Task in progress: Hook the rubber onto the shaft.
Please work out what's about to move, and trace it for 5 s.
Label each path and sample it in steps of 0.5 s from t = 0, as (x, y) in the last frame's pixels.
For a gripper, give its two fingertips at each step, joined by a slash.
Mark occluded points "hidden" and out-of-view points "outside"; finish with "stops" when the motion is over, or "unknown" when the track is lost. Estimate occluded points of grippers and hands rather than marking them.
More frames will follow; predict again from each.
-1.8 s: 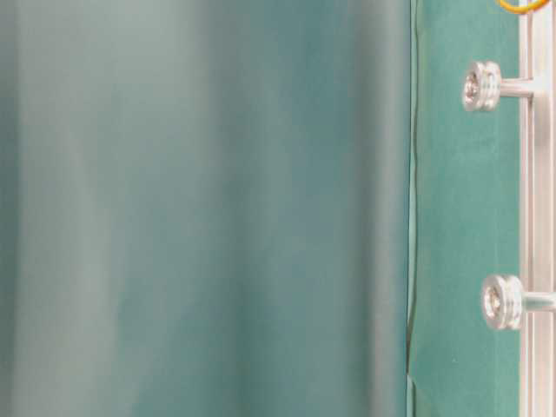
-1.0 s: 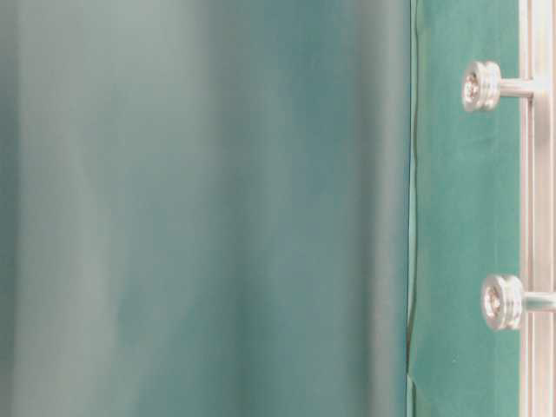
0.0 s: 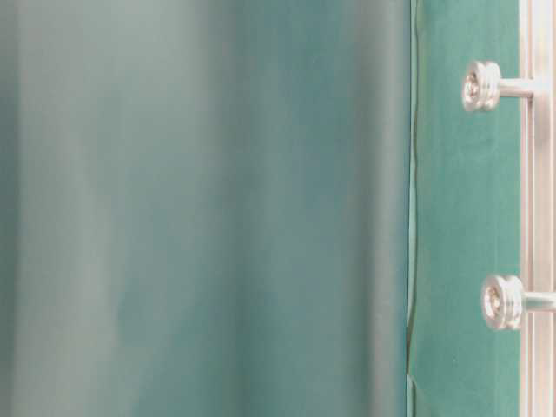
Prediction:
orange rubber band: hidden hidden (381, 13) (375, 37) (366, 76) (367, 76) (367, 76) (368, 76) (400, 75) (422, 72) (425, 71)
black robot gripper: outside outside outside outside (352, 25)/(348, 42) (352, 25)/(348, 42) (352, 26)/(348, 42) (354, 26)/(350, 43) (391, 25)/(387, 41) (415, 21)/(410, 38) (419, 20)/(414, 37)

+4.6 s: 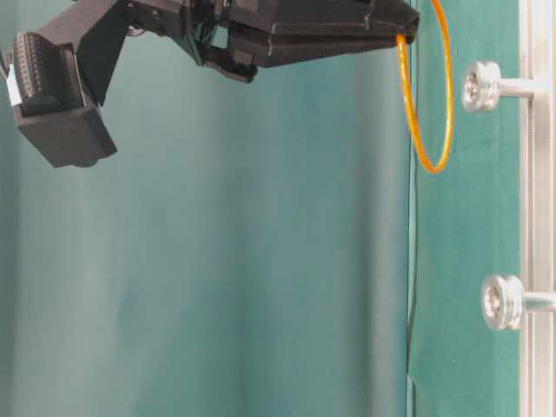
orange rubber band: (426, 71) (425, 71) (425, 71) (431, 67) (439, 63) (447, 53) (454, 42) (459, 38) (461, 42) (466, 52) (466, 54)
black robot gripper: (419, 20)/(414, 37) (419, 20)/(414, 37) (419, 20)/(414, 37) (424, 12)/(419, 30) (431, 3)/(426, 20) (440, 1)/(435, 10) (450, 0)/(446, 0) (460, 0)/(455, 0) (466, 5)/(461, 7) (481, 32)/(477, 37) (478, 48)/(477, 44)

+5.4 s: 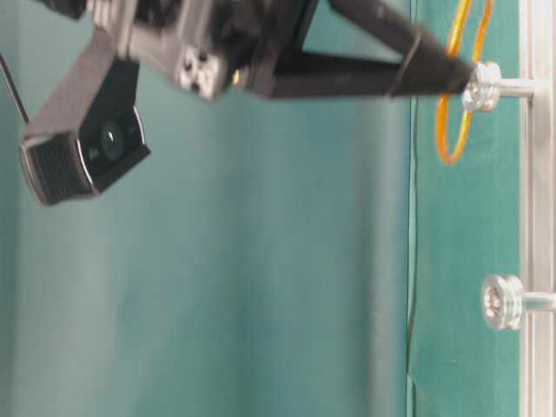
orange rubber band: (463, 63) (452, 134) (451, 159) (453, 175) (461, 188) (471, 196) (482, 200) (488, 204) (491, 205) (499, 203) (500, 200)
black robot gripper: (471, 78)/(472, 71) (431, 205)/(435, 194) (425, 254)/(430, 243) (421, 299)/(426, 289) (442, 325)/(446, 314) (468, 341)/(472, 330) (495, 352)/(499, 341) (512, 359)/(516, 347) (521, 362)/(525, 350) (536, 353)/(540, 341) (538, 318)/(541, 306)

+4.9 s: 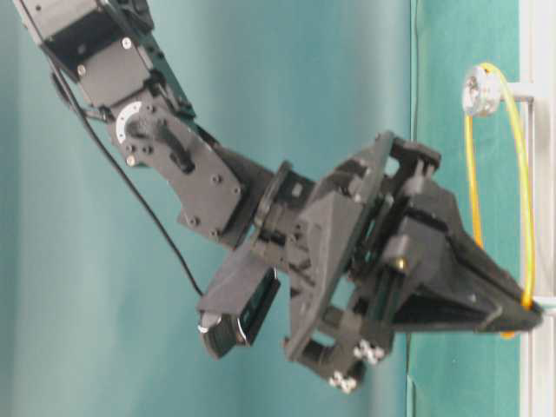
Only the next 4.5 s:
black robot gripper: (539, 323)/(542, 311) (531, 280)/(534, 268) (529, 258)/(531, 236) (527, 236)/(528, 205) (518, 227)/(519, 182) (498, 240)/(500, 176) (408, 223)/(421, 166) (356, 207)/(372, 162) (371, 183)/(360, 174) (379, 171)/(352, 185)

